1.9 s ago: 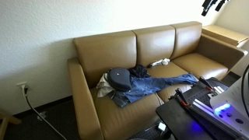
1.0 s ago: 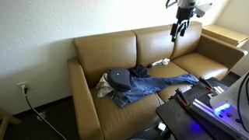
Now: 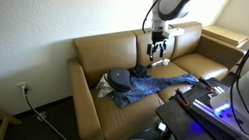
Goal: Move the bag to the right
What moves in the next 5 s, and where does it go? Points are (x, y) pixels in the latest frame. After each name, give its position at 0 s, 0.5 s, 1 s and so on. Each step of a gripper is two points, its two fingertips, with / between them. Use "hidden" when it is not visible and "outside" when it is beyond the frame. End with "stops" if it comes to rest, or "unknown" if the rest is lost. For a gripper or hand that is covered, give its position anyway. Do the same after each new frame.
gripper: (161, 56)/(152, 60) (139, 69)/(127, 69) (136, 70)/(125, 71) (122, 75)/(111, 73) (113, 73)/(102, 72) (114, 73)/(103, 73) (112, 79)/(102, 76) (107, 77)/(98, 74) (106, 76)/(97, 73) (105, 76)/(96, 74) (104, 78)/(98, 77)

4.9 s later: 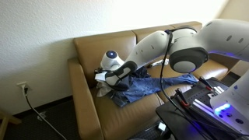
gripper: (104, 78)/(98, 77) (103, 78)/(103, 77) (105, 67)/(105, 67) (104, 59)/(102, 57) (109, 65)/(103, 60) (107, 78)/(97, 74) (108, 83)/(98, 80) (104, 78)/(94, 76) (106, 75)/(96, 74) (107, 76)/(97, 74) (105, 78)/(95, 76)

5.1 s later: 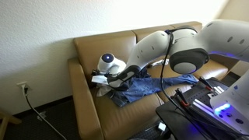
gripper: (105, 79)/(95, 77) (106, 80)/(96, 78) (106, 80)/(96, 78) (106, 80)/(96, 79) (105, 80)/(97, 79) (104, 80)/(102, 80) (104, 80)/(104, 80) (102, 73)/(102, 73) (102, 64)/(98, 62) (108, 74)/(100, 71) (108, 78)/(99, 75)

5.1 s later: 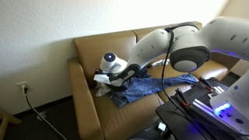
dark grey hard-shell bag: (116, 80) (117, 80) (118, 80) (119, 79) (123, 78) (132, 74) (136, 71) stops
gripper: (108, 78)/(98, 76) (103, 84)/(94, 80) (105, 87)/(97, 82) (110, 88)/(102, 84) (114, 85)/(106, 81) (125, 71)/(117, 68) (132, 66)/(124, 61) (128, 60)/(122, 52) (129, 58)/(124, 50) (131, 62)/(126, 55) (129, 61)/(124, 54)

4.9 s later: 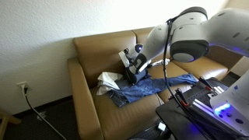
dark grey hard-shell bag: (136, 72) (136, 71) (135, 70) (135, 68) stops
gripper: (129, 61)/(125, 54) (128, 61)/(124, 54) (128, 57)/(125, 52) (131, 53)/(131, 52) (140, 43)/(140, 43) (143, 32)/(143, 30) (131, 25)/(132, 18) (121, 27)/(123, 18) (121, 30)/(123, 21) (130, 44)/(130, 36) (138, 55)/(137, 48)

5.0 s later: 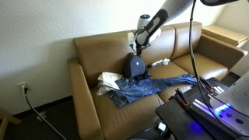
dark grey hard-shell bag: (135, 66) (135, 66) (135, 66) (136, 66) (137, 64) (142, 54) (147, 45) (161, 35) (165, 35) (175, 42) (180, 50)
gripper: (138, 55)/(137, 48) (137, 56)/(136, 48) (135, 55)/(134, 47) (135, 54)/(134, 47) (136, 52)/(136, 49) (141, 48)/(141, 48) (148, 34)/(148, 33) (168, 22)/(168, 21) (173, 22)/(173, 21) (184, 31)/(185, 31) (189, 40)/(190, 40)

